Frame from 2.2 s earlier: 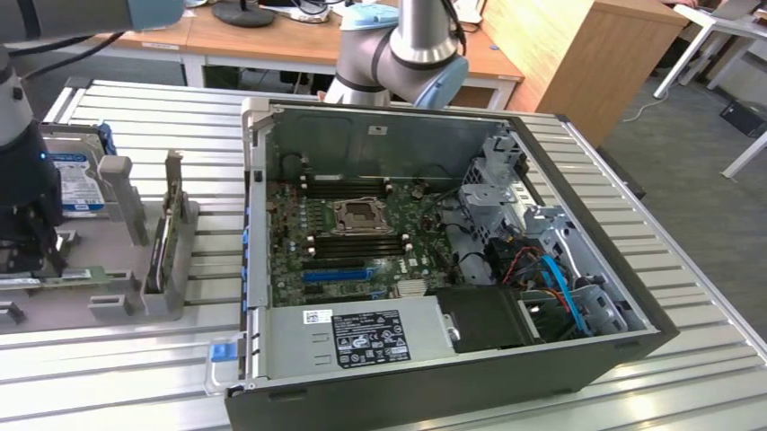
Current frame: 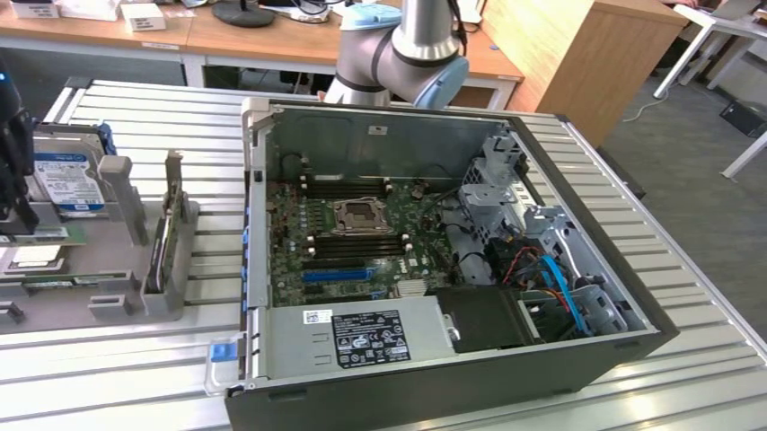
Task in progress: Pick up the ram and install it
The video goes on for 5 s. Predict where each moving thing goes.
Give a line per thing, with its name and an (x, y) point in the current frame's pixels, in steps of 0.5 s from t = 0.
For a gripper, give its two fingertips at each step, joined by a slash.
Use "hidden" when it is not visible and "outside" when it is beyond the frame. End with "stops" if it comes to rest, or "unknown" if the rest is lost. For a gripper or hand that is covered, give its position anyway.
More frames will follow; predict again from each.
green RAM stick: (12, 237) (9, 228) (3, 217) hidden hidden hidden hidden hidden hidden hidden hidden
black robot gripper: (16, 235)/(19, 230) (11, 225)/(14, 221) (5, 215)/(8, 210) (2, 204)/(4, 199) (0, 195)/(0, 190) outside outside outside outside outside outside

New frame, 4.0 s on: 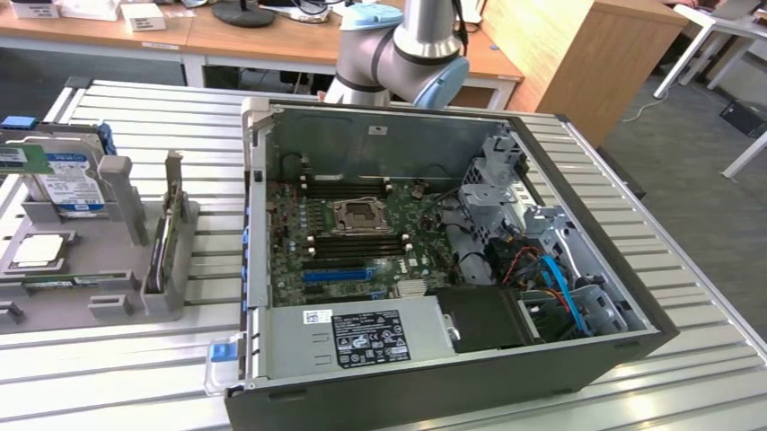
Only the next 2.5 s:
green RAM stick: hidden hidden hidden (4, 159) (17, 159) (31, 159)
black robot gripper: outside outside outside (4, 156)/(7, 151) (17, 156)/(21, 151) (31, 156)/(34, 151)

